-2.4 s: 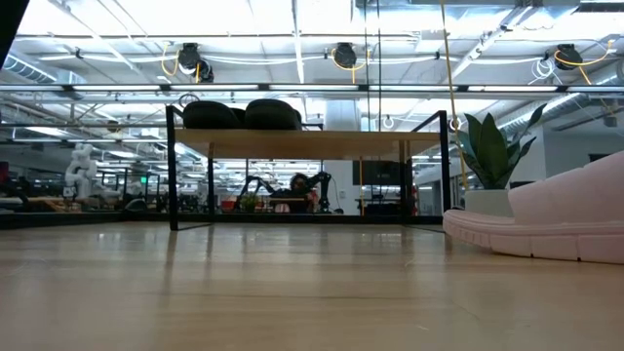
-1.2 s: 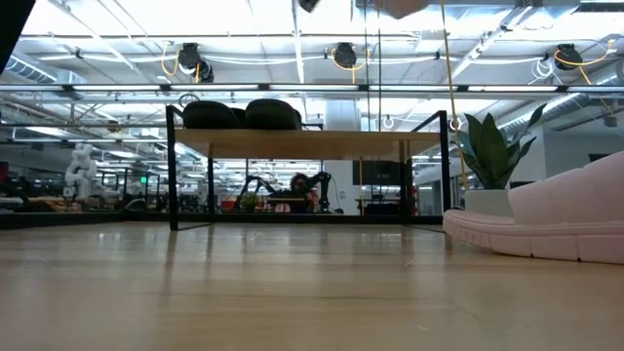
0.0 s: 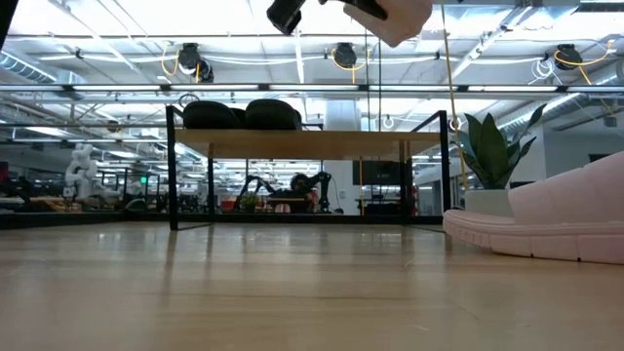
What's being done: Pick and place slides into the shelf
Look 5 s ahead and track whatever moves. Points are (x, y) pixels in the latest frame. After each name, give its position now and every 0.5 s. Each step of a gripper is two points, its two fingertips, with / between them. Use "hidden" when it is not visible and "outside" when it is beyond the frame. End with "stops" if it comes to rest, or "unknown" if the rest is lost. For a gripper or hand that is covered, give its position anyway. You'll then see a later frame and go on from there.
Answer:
pink slide sandal: (390, 12) (397, 19) (404, 20) (400, 31) (402, 26) (403, 24) (405, 24) (407, 24) (394, 39) (361, 74) (344, 95)
robot's left gripper: (392, 6)/outside (400, 18)/(405, 11) (423, 18)/(425, 11) (419, 21)/(421, 14) (421, 17)/(423, 10) (424, 11)/(426, 3) (427, 0)/outside (427, 6)/outside outside outside outside
robot's right gripper: outside outside outside outside outside (389, 6)/outside (388, 13)/(388, 13) (391, 16)/(391, 16) (394, 21)/(394, 21) (357, 60)/(357, 60) (342, 83)/(342, 83)

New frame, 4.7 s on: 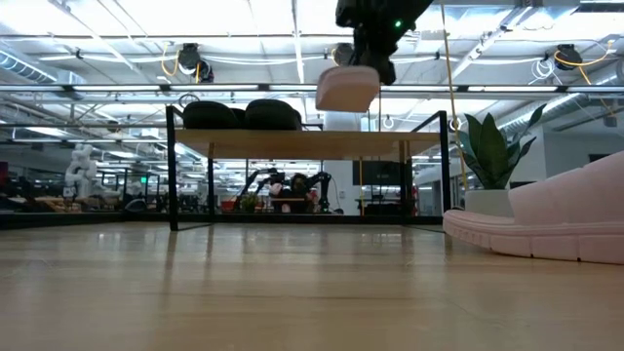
pink slide sandal: (348, 89) (341, 99) (336, 105) (332, 110) (329, 113) stops
robot's right gripper: (346, 74)/(346, 74) (344, 86)/(344, 86) (337, 90)/(337, 90) (334, 108)/(334, 108) (333, 110)/(333, 110) (332, 113)/(332, 113) (333, 114)/(333, 113) (330, 116)/(331, 113) (329, 118)/(331, 112) (325, 108)/(327, 99) (353, 48)/(354, 41)

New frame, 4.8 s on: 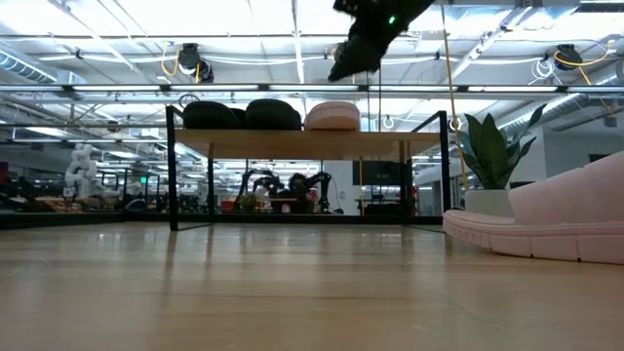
pink slide sandal: (565, 216) (565, 216) (565, 216) (565, 216) (565, 216) (573, 215) (553, 126) (464, 16) (407, 34) (384, 63) (377, 87)
robot's left gripper: outside outside outside outside outside outside outside outside (198, 0)/outside (157, 12)/outside (131, 13)/outside
robot's right gripper: (331, 77)/(335, 69) outside (621, 12)/(556, 24) outside/(603, 68) outside/(591, 145) (611, 187)/(587, 179) (579, 72)/(579, 72) outside (405, 36)/(405, 36) (381, 59)/(381, 59) (377, 82)/(377, 82)

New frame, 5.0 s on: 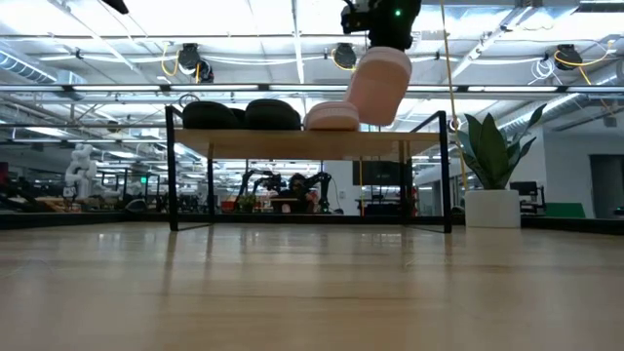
pink slide sandal: (377, 87) (384, 86) (388, 86) (391, 88) (395, 89) (395, 91) (393, 95) (395, 104) (396, 110) (396, 115) (396, 116)
robot's right gripper: (377, 82)/(377, 82) (380, 76)/(380, 76) (384, 77)/(384, 77) (385, 76)/(385, 76) (389, 81)/(389, 81) (388, 82)/(388, 82) (388, 85)/(388, 85) (392, 101)/(392, 101) (389, 102)/(389, 102) (388, 115)/(388, 115) (387, 117)/(387, 117)

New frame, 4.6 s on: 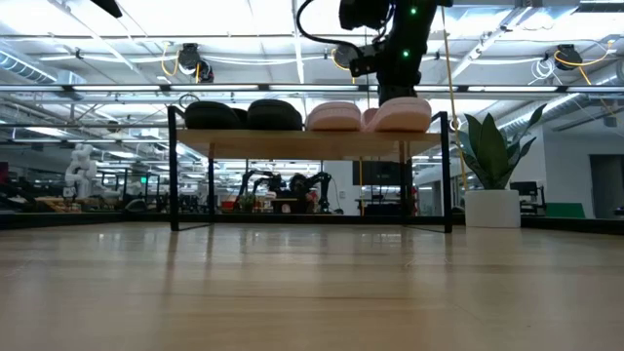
robot's right gripper: (389, 117)/(389, 117) (387, 114)/(387, 114) (383, 115)/(383, 114) (380, 116)/(380, 110) (379, 100)/(381, 89) (384, 73)/(386, 61) (380, 82)/(381, 73) (383, 90)/(384, 83) (385, 105)/(385, 97) (386, 109)/(385, 103) (382, 118)/(382, 111)

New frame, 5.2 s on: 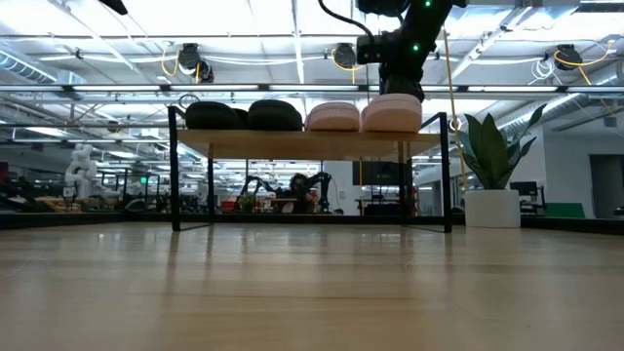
robot's right gripper: (381, 116)/(381, 109) (379, 114)/(379, 114) (376, 112)/(376, 111) (373, 108)/(373, 107) (375, 107)/(375, 107) (376, 107)/(376, 107) (379, 116)/(379, 115) (374, 118)/(374, 114) (374, 120)/(374, 111) (372, 112)/(371, 99) (383, 71)/(383, 56)

